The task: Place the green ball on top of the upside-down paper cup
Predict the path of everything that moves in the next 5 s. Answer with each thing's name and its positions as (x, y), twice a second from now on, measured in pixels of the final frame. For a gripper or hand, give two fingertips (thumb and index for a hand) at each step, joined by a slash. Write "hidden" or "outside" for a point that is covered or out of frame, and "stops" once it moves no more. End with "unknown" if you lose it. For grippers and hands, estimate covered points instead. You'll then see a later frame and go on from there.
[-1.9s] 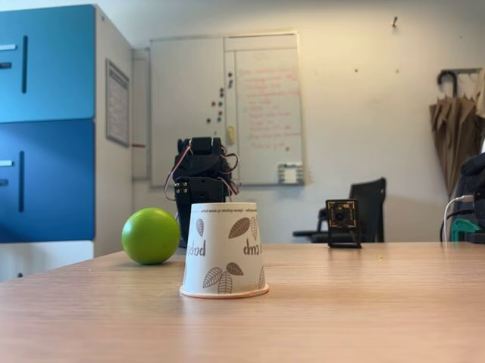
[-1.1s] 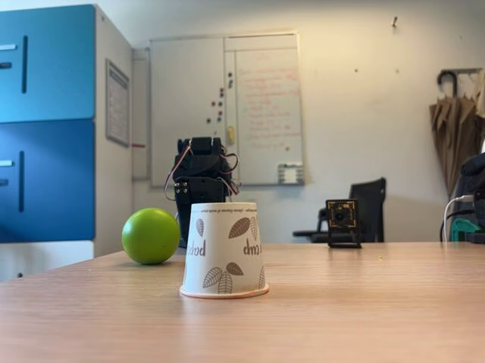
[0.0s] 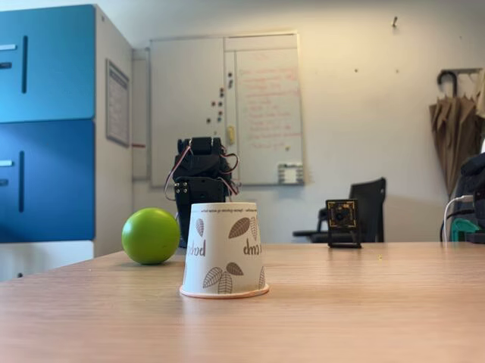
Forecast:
green ball: (151, 236) (151, 236) (151, 236) (151, 236) (151, 236) (151, 236) (151, 236) (151, 236) (148, 237) (148, 237) (152, 222)
operator's hand: outside outside (475, 149)/(474, 165) (482, 145)/(480, 155) (483, 113)/(481, 125) (483, 72)/(482, 90) outside outside outside outside outside
gripper: (197, 250)/(197, 250) (197, 250)/(197, 250) (196, 250)/(196, 250) (198, 250)/(198, 250) (193, 205)/(191, 205) (180, 148)/(152, 148) (197, 188)/(143, 188) (197, 222)/(142, 224) (175, 239)/(119, 241) (173, 251)/(130, 253) (174, 236)/(136, 238)

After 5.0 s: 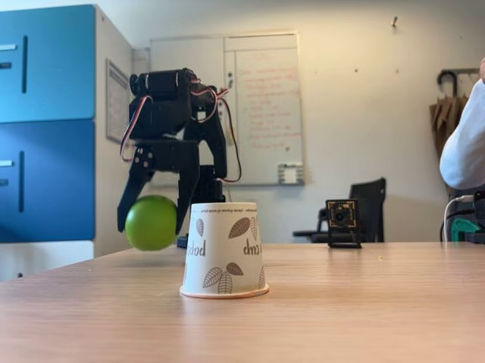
green ball: (152, 222) (183, 111) (220, 59) (258, 87) (261, 120) (242, 139) (223, 158) (220, 167) stops
operator's hand: outside outside outside outside outside outside outside outside outside (483, 95)/(481, 117) (482, 112)/(474, 123)
gripper: (174, 236)/(136, 238) (182, 131)/(141, 125) (280, 55)/(233, 41) (306, 131)/(255, 122) (265, 161)/(209, 155) (260, 174)/(198, 167) (258, 169)/(182, 162) (269, 142)/(188, 132) (247, 68)/(177, 52) (168, 122)/(166, 122) (196, 225)/(195, 225)

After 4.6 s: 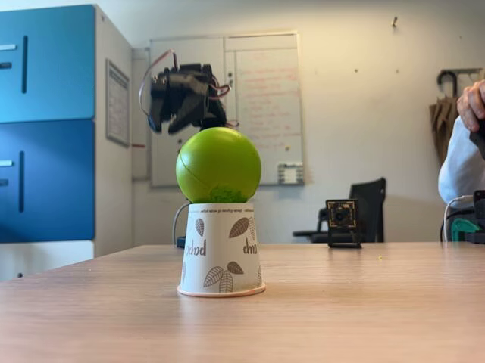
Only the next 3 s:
operator's hand: (483, 95)/(481, 117) (481, 116)/(472, 124) (478, 138)/(463, 132) (477, 150)/(458, 136) outside outside outside
gripper: (169, 144)/(169, 144) (200, 235)/(200, 235) (206, 250)/(206, 250) stops

